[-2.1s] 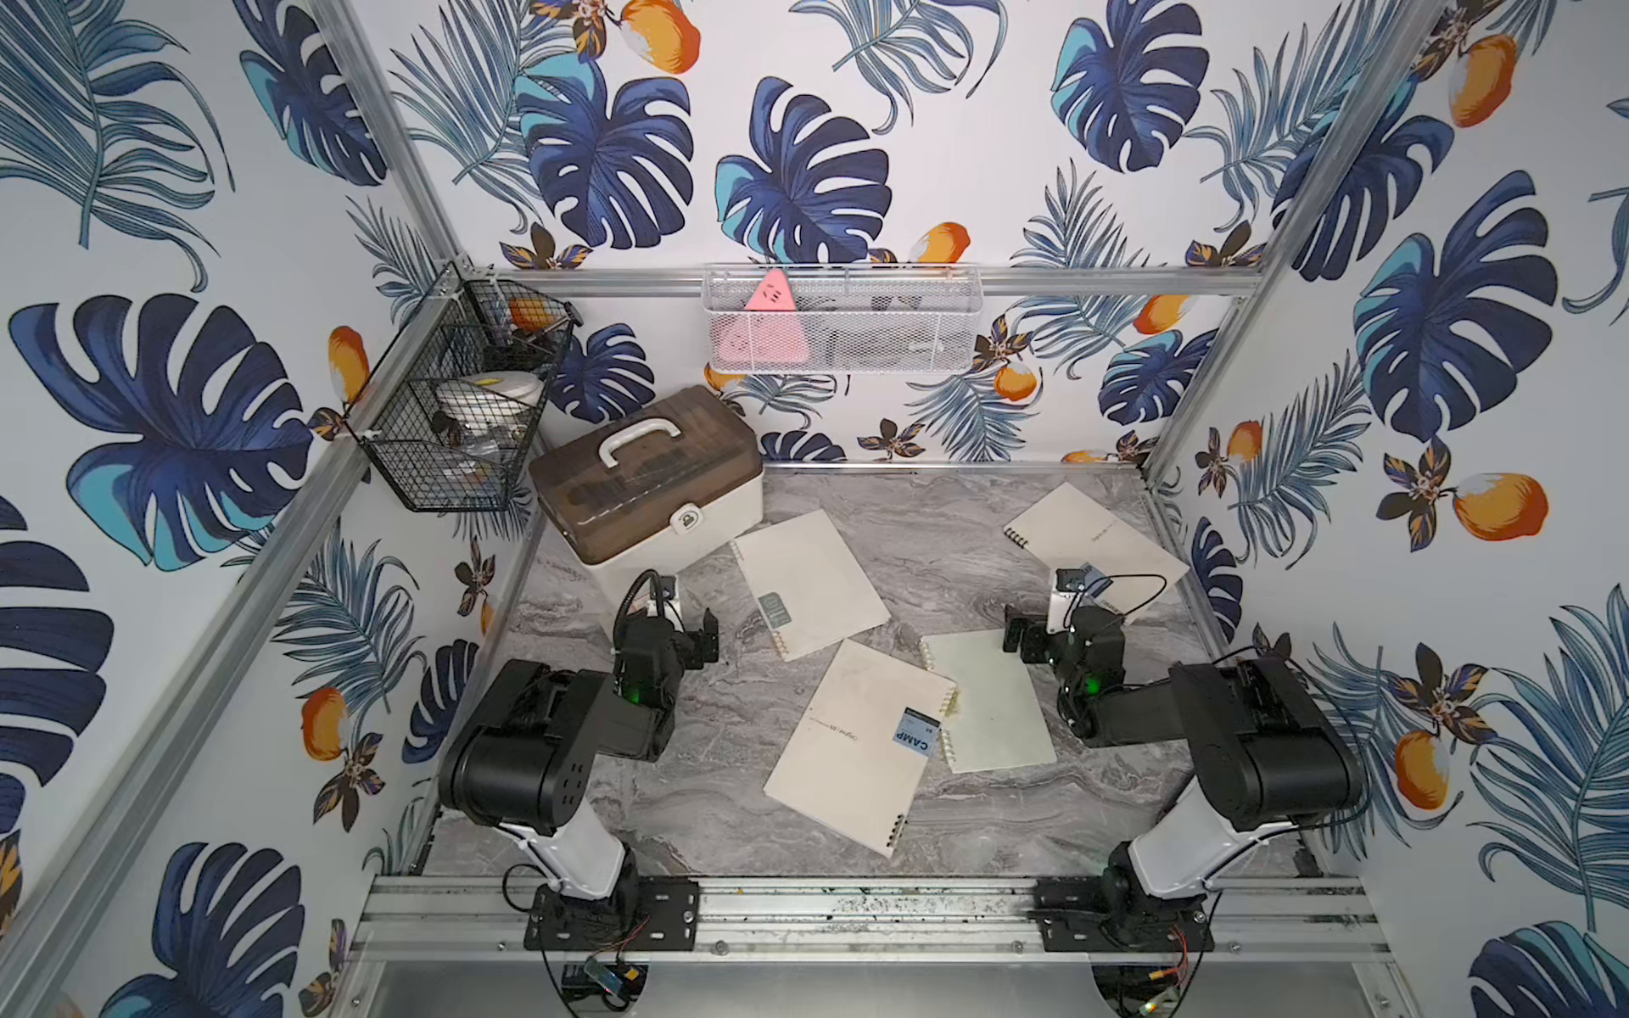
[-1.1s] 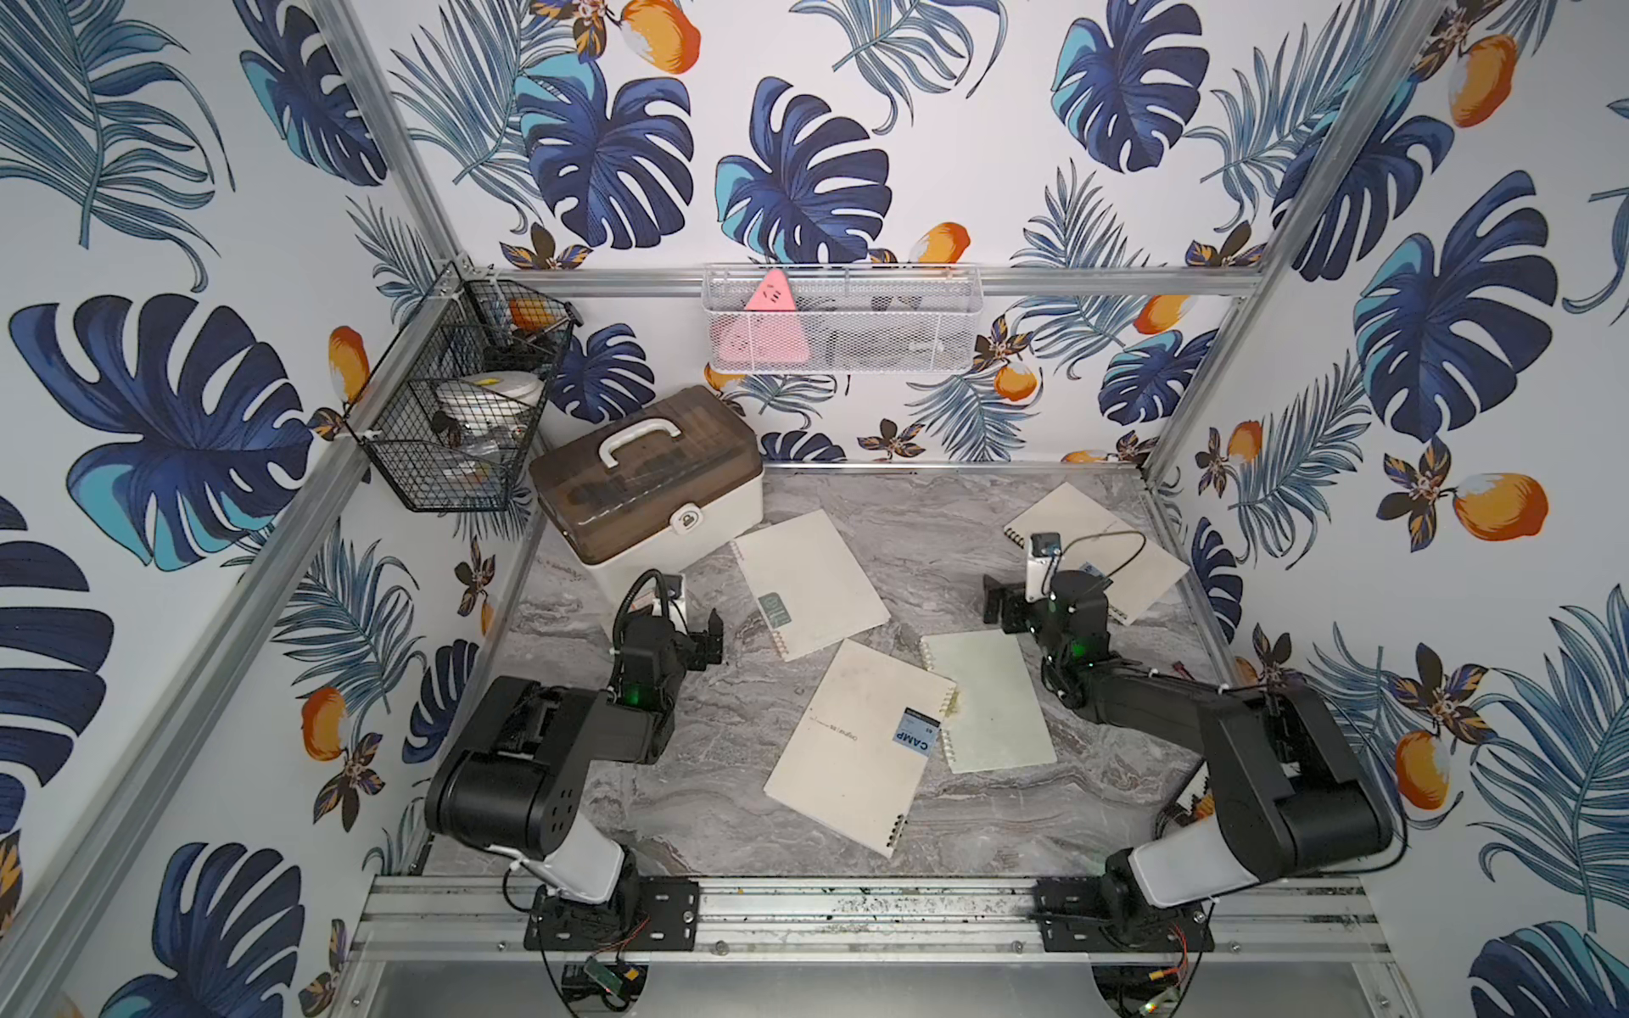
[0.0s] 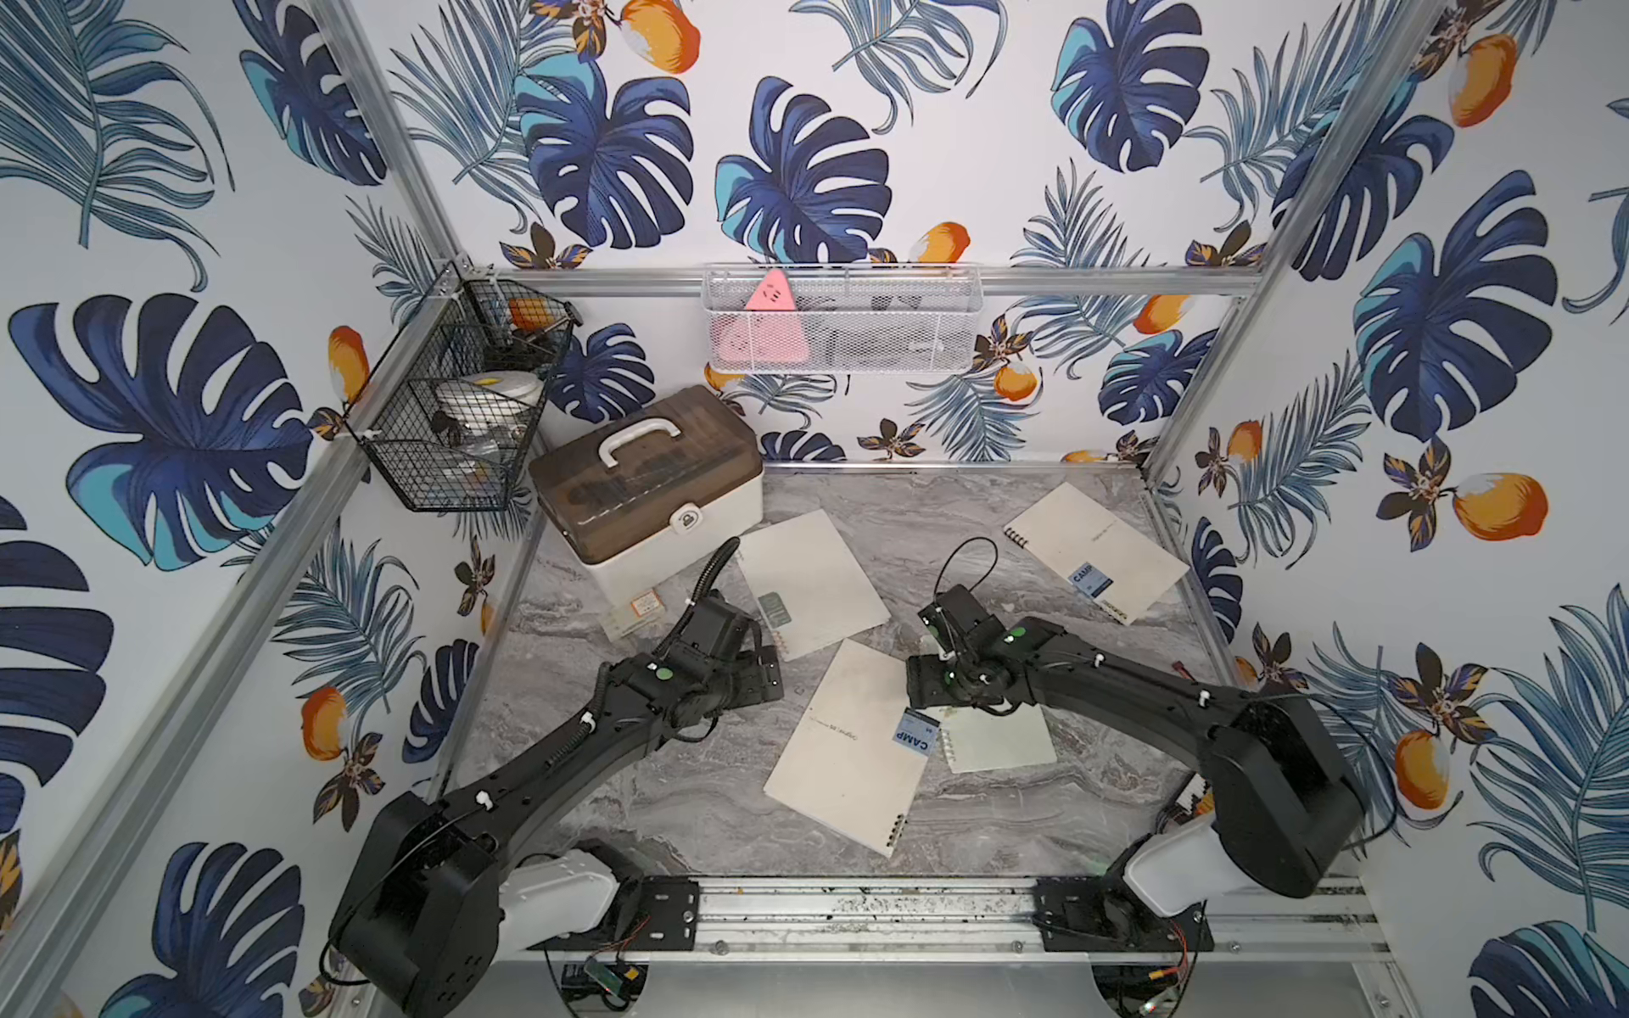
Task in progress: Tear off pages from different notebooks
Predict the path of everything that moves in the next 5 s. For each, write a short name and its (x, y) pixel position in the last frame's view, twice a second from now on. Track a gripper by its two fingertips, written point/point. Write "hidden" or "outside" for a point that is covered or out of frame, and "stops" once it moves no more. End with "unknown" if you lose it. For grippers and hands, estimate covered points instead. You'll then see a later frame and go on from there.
cream spiral notebook with grey label: (809, 583) (809, 583) (809, 583) (824, 579) (842, 574) (857, 571) (860, 577) (893, 589) (906, 587) (927, 577) (913, 585)
pale green spiral notebook: (987, 700) (987, 700) (1032, 710) stops
robot's left gripper: (715, 685)/(778, 673) (720, 689)/(782, 677) (726, 688)/(788, 677) (742, 626)/(798, 613) (781, 593)/(829, 585) (804, 597)/(854, 592) (805, 596)/(850, 584) (836, 609)/(883, 597) (841, 610)/(886, 597) (802, 563)/(846, 540) (804, 549)/(842, 519)
robot's right gripper: (911, 690)/(962, 687) (922, 658)/(951, 659) (990, 633)/(1024, 641) (914, 617)/(954, 625) (887, 605)/(926, 614) (902, 571)/(940, 580) (896, 594)/(919, 600) (930, 604)/(951, 611) (920, 594)/(937, 606) (948, 553)/(949, 554) (868, 587)/(890, 584)

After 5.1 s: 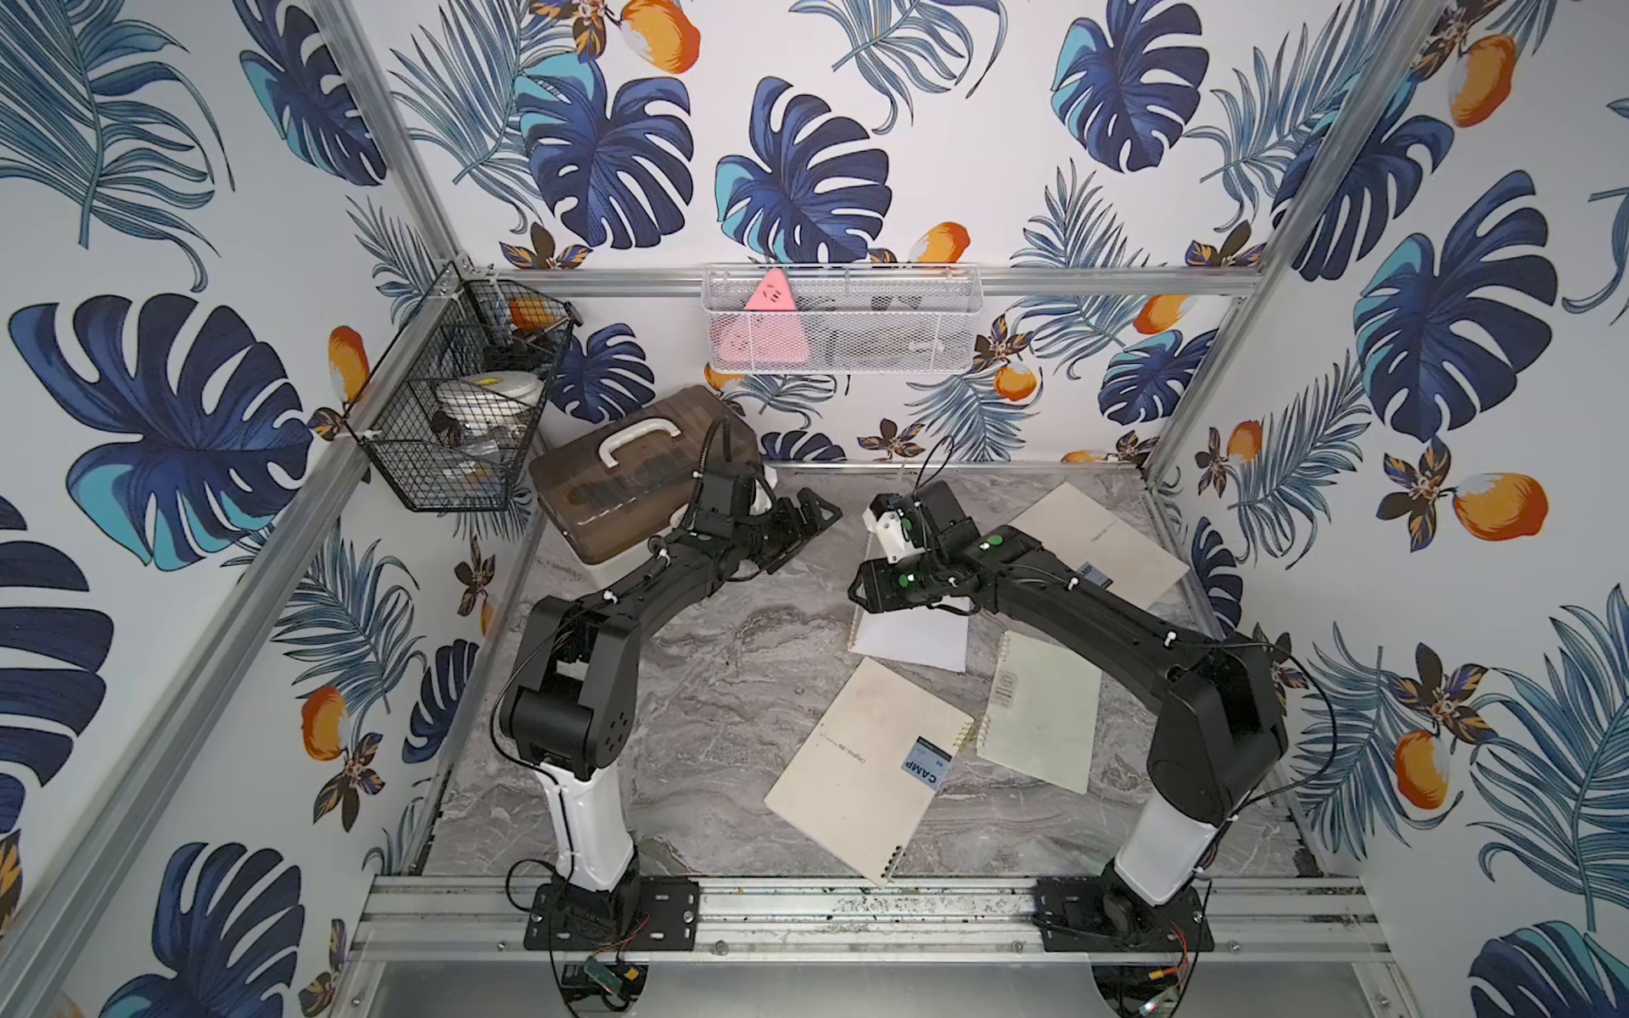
cream spiral notebook with grey label: (909, 588) (881, 583) (873, 583) (869, 583) (868, 583) (863, 582) (865, 575) stops
robot's left gripper: (805, 543)/(841, 513) (812, 532)/(846, 503) (795, 563)/(823, 541) (787, 580)/(798, 572) (782, 592)/(787, 588) (789, 591)/(798, 584) (794, 588)/(801, 582) (799, 577)/(828, 550) (800, 567)/(827, 537) stops
robot's right gripper: (852, 593)/(877, 589) (793, 611)/(823, 601) (913, 603)/(946, 615) (948, 621)/(976, 634) (950, 627)/(962, 633) (925, 605)/(940, 617) (892, 580)/(909, 597) (838, 566)/(857, 580) (815, 550)/(833, 564) stops

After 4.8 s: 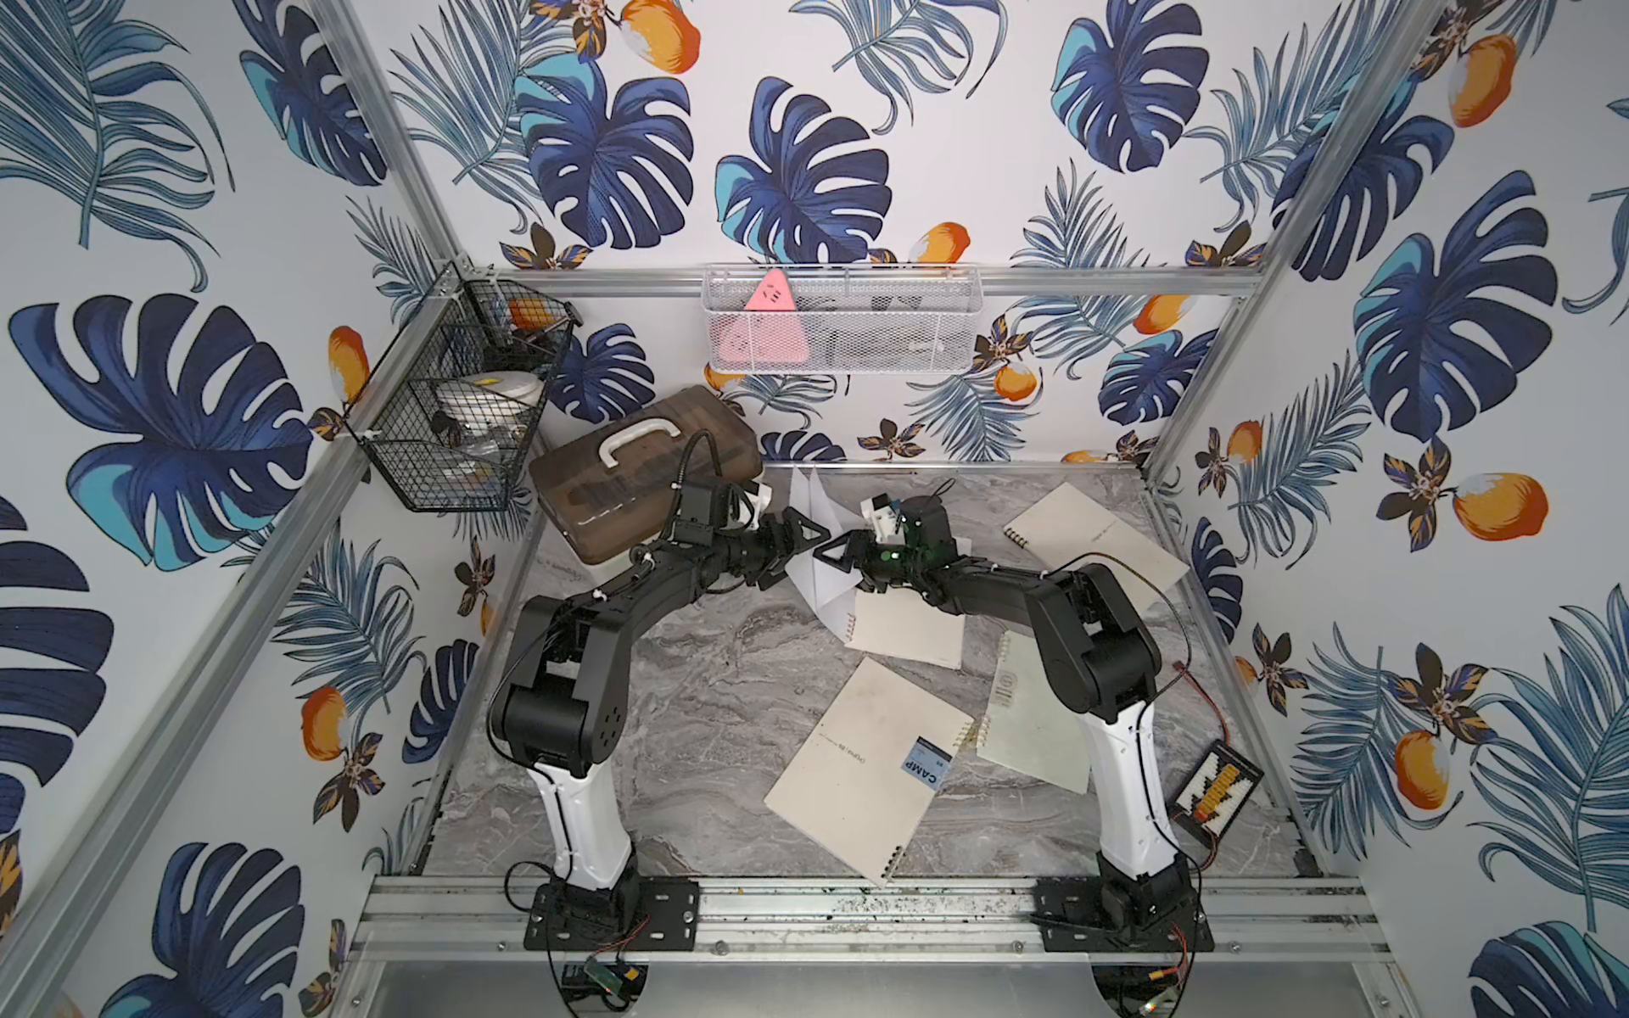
robot's left gripper: (803, 562)/(829, 534) (804, 557)/(831, 529) (806, 556)/(831, 527) (799, 558)/(823, 531) (800, 557)/(811, 547) (788, 569)/(790, 567) stops
robot's right gripper: (814, 553)/(826, 565) (800, 533)/(815, 547) (796, 544)/(808, 556) (786, 565)/(792, 571) (806, 575)/(813, 579) (931, 591)/(955, 604) (950, 611)/(975, 623) (943, 611)/(964, 622) (948, 617)/(968, 627) (942, 607)/(960, 614) (936, 599)/(954, 608)

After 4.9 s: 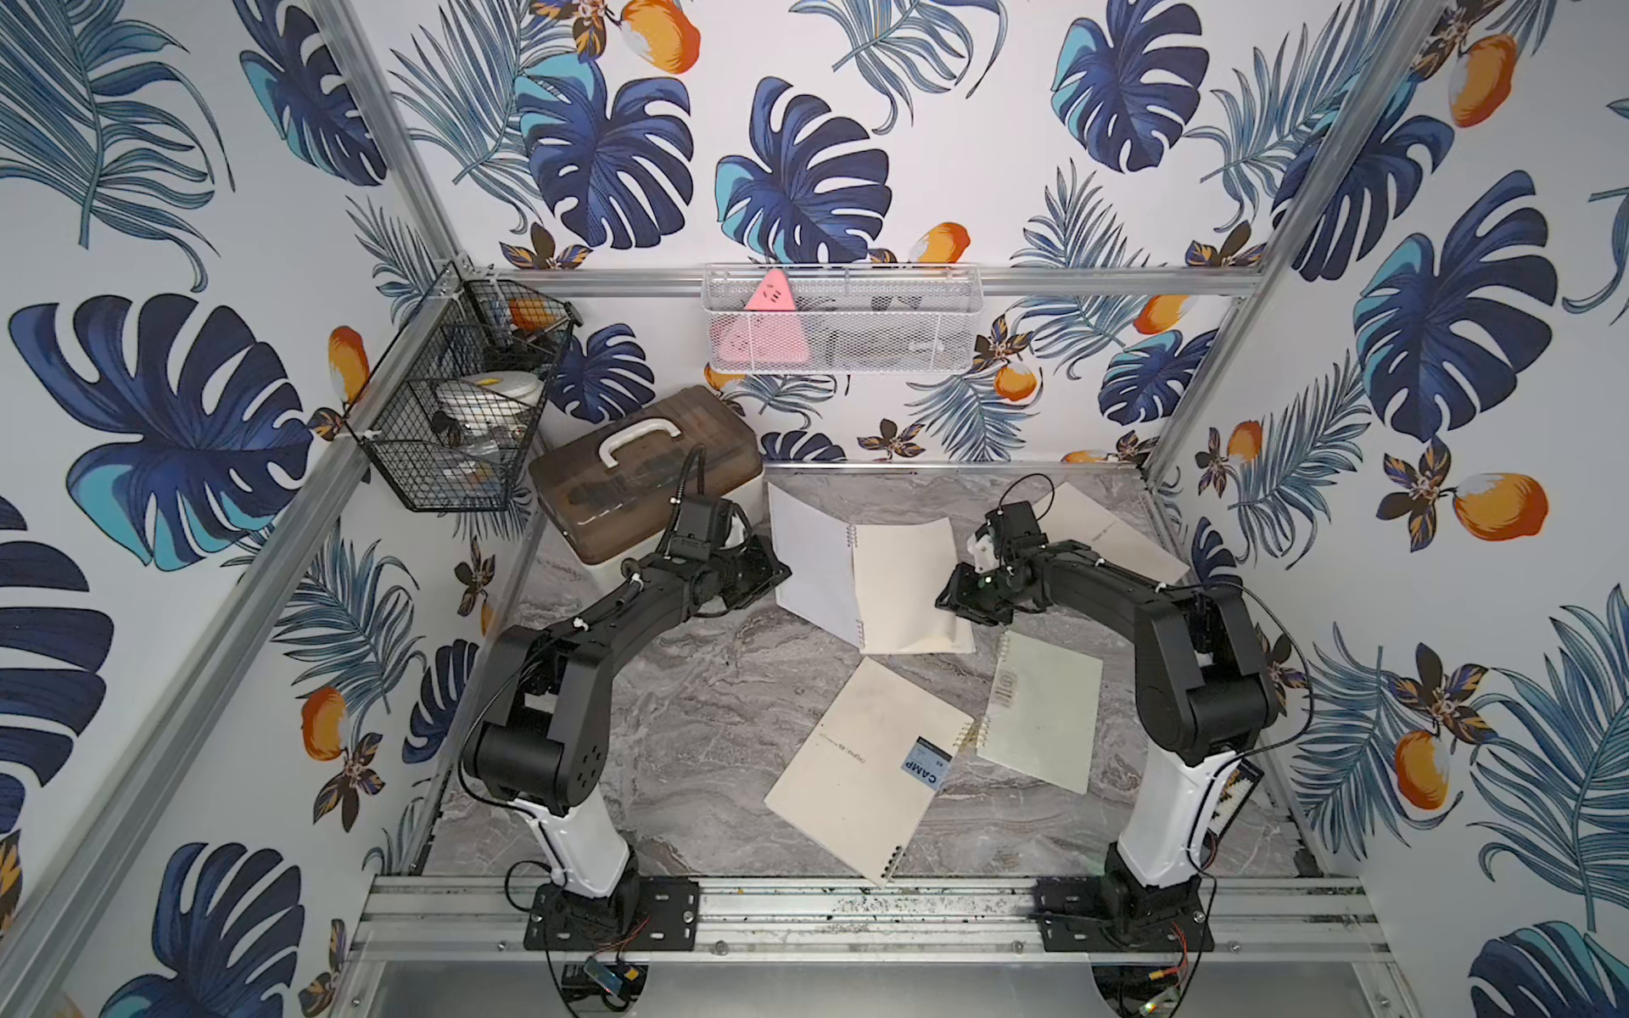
robot's left gripper: (789, 573)/(791, 571) (790, 573)/(791, 572) (790, 572)/(792, 571) (791, 572)/(793, 571) (791, 575)/(793, 574) (761, 584)/(791, 563) (753, 574)/(794, 540) (825, 559)/(858, 535) (847, 550)/(871, 531) (860, 543)/(872, 534) (867, 544)/(870, 542)
robot's right gripper: (936, 603)/(955, 611) (939, 588)/(956, 598) (942, 581)/(959, 591) (948, 593)/(966, 602) (949, 612)/(957, 616) (949, 604)/(950, 604) (892, 602)/(893, 602) stops

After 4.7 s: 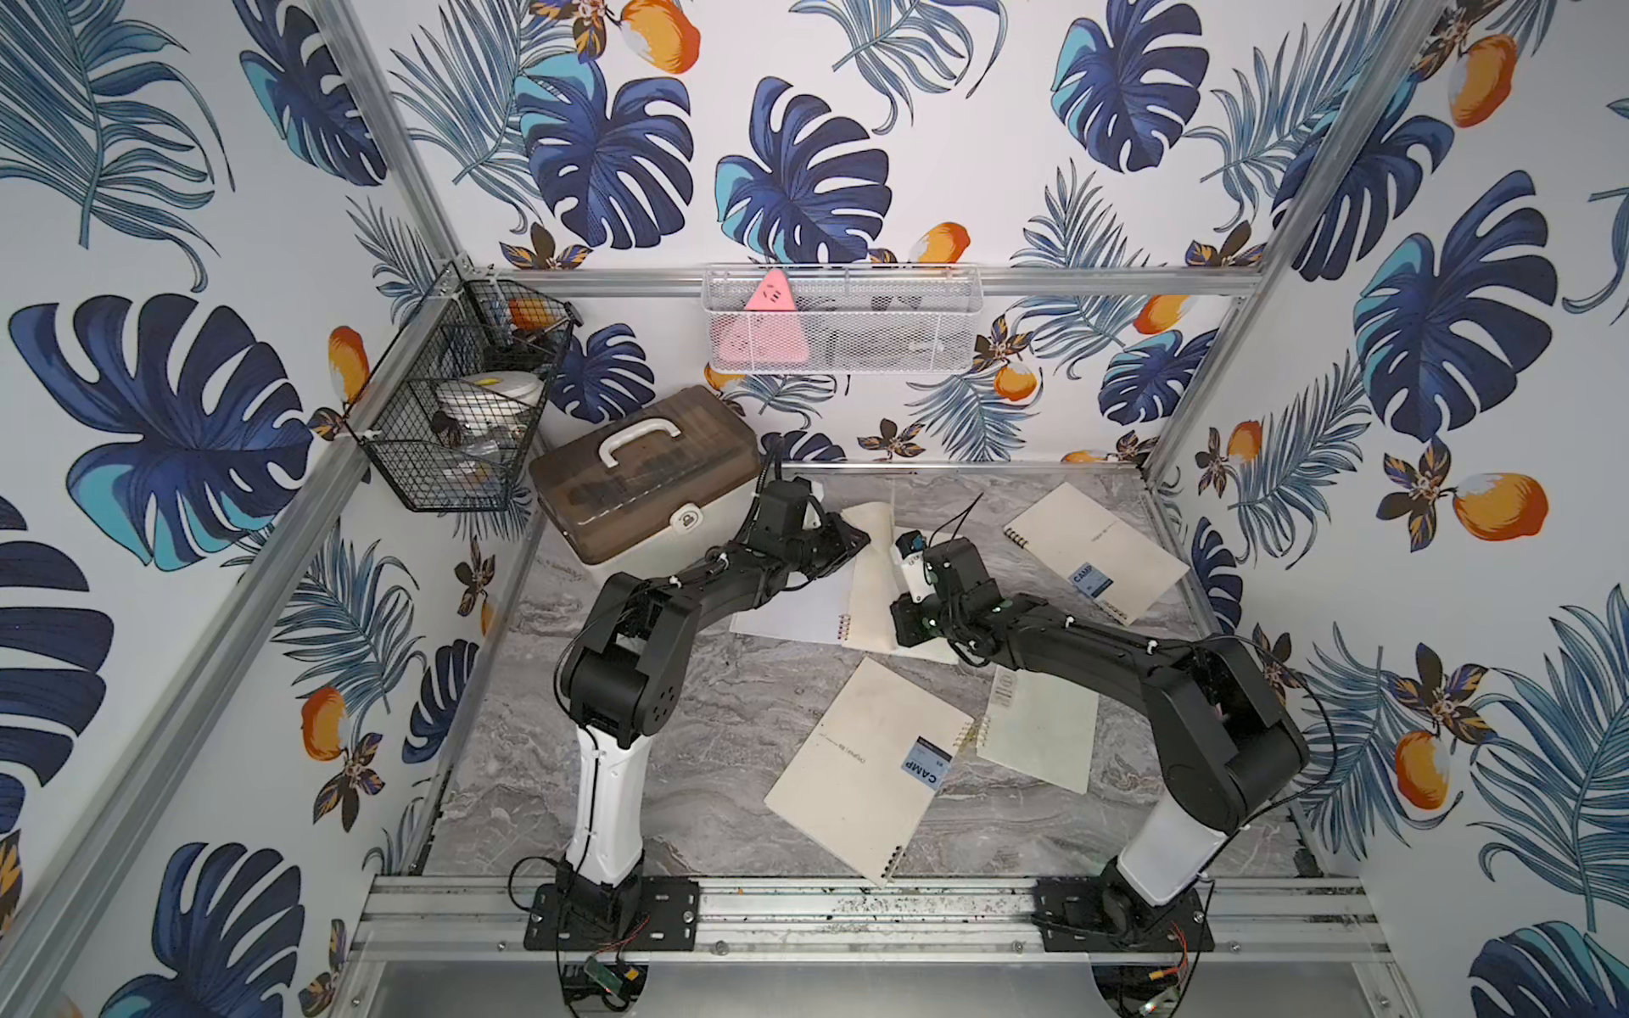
robot's left gripper: (864, 542)/(869, 537) (866, 546)/(873, 541) (861, 545)/(885, 526) (877, 547)/(886, 541) (879, 553)/(880, 552) (877, 556)/(878, 556) (878, 562)/(879, 561) stops
robot's right gripper: (892, 610)/(893, 610) (893, 614)/(894, 614) (888, 616)/(889, 616) (887, 619)/(888, 618) (887, 620)/(888, 620) (895, 599)/(931, 595) (897, 555)/(927, 566) (900, 570)/(932, 583) (902, 582)/(934, 595) stops

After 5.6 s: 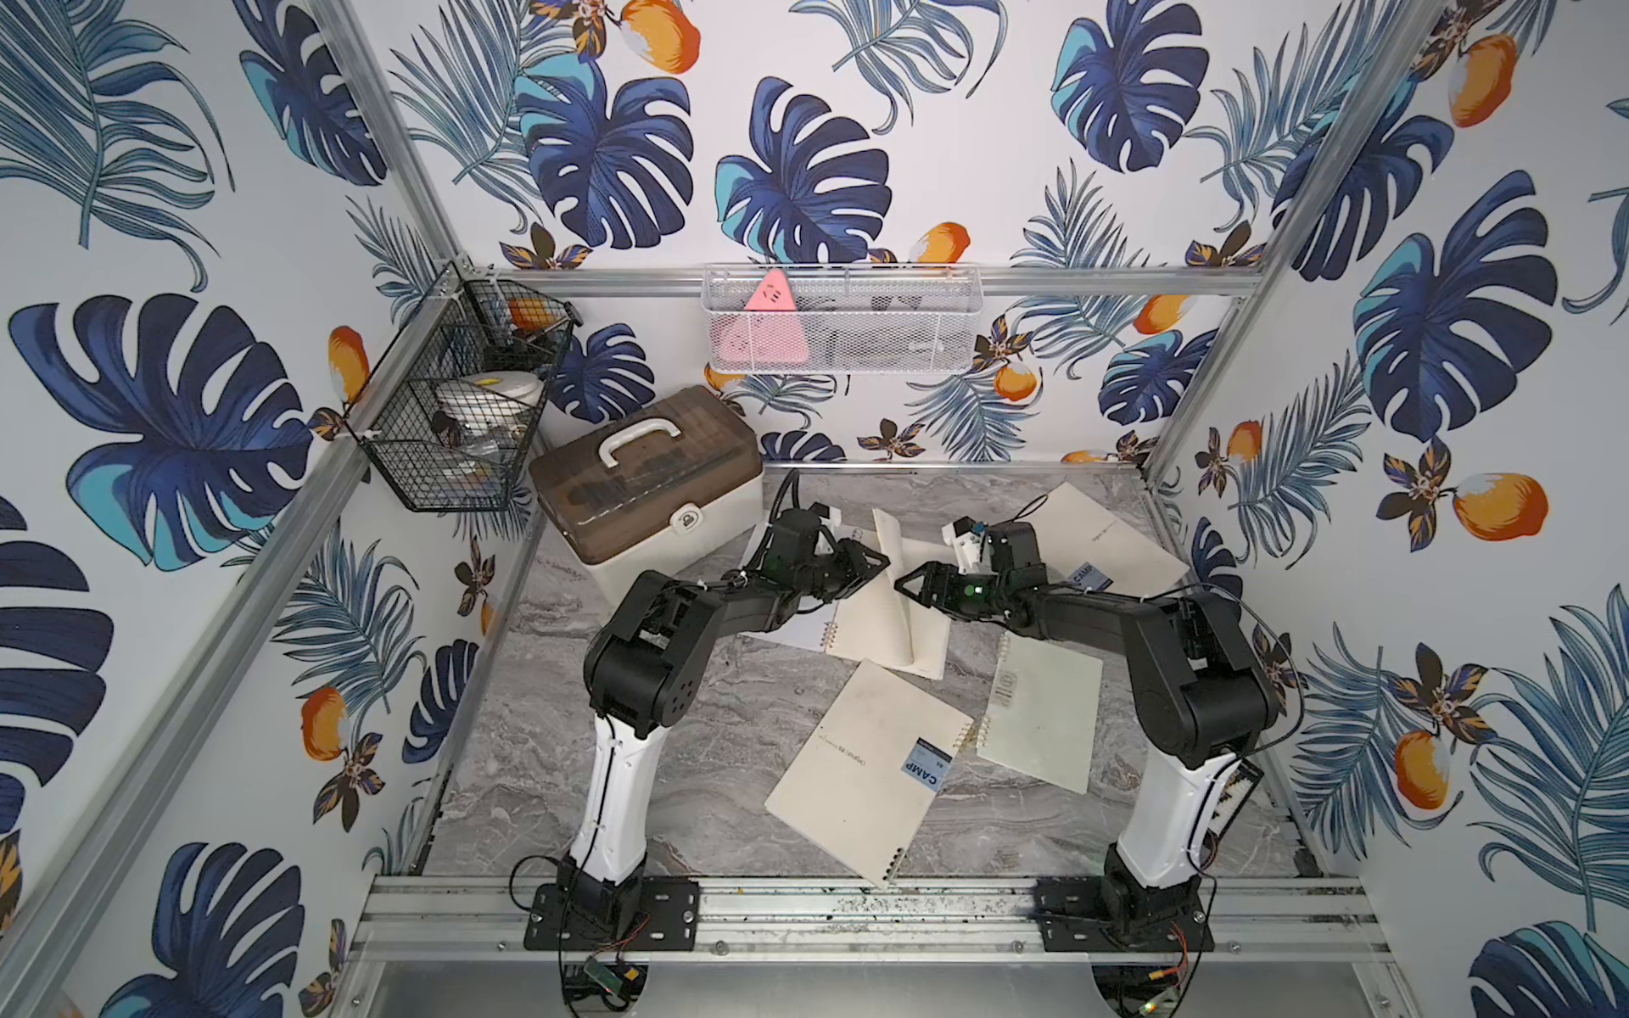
robot's left gripper: (879, 569)/(889, 560) (878, 572)/(889, 563) (879, 570)/(891, 560) (887, 572)/(889, 570) (888, 569)/(889, 568) (888, 569)/(889, 569) (887, 571)/(889, 570) (887, 572)/(888, 571) (886, 574)/(892, 569) (882, 578)/(896, 566) (850, 584)/(872, 573)

